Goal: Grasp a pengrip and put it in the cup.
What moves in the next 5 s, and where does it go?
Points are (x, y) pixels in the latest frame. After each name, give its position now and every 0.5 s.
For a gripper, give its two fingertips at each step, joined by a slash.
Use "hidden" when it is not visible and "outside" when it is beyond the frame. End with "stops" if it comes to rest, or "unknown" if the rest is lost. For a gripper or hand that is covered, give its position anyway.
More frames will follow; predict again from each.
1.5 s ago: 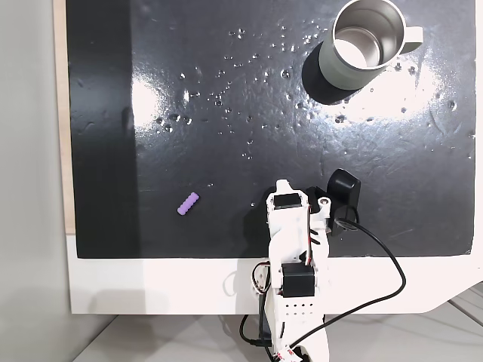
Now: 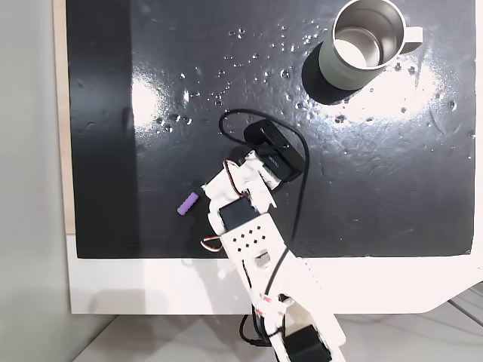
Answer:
gripper: (236, 180)/(236, 180) (222, 176)/(212, 166) (214, 196)/(190, 176) (200, 202)/(175, 188) (194, 212)/(191, 211) (199, 189)/(198, 188) (219, 153)/(218, 152) (272, 100)/(272, 99) (333, 60)/(333, 58) (373, 33)/(373, 32) (367, 35)/outside

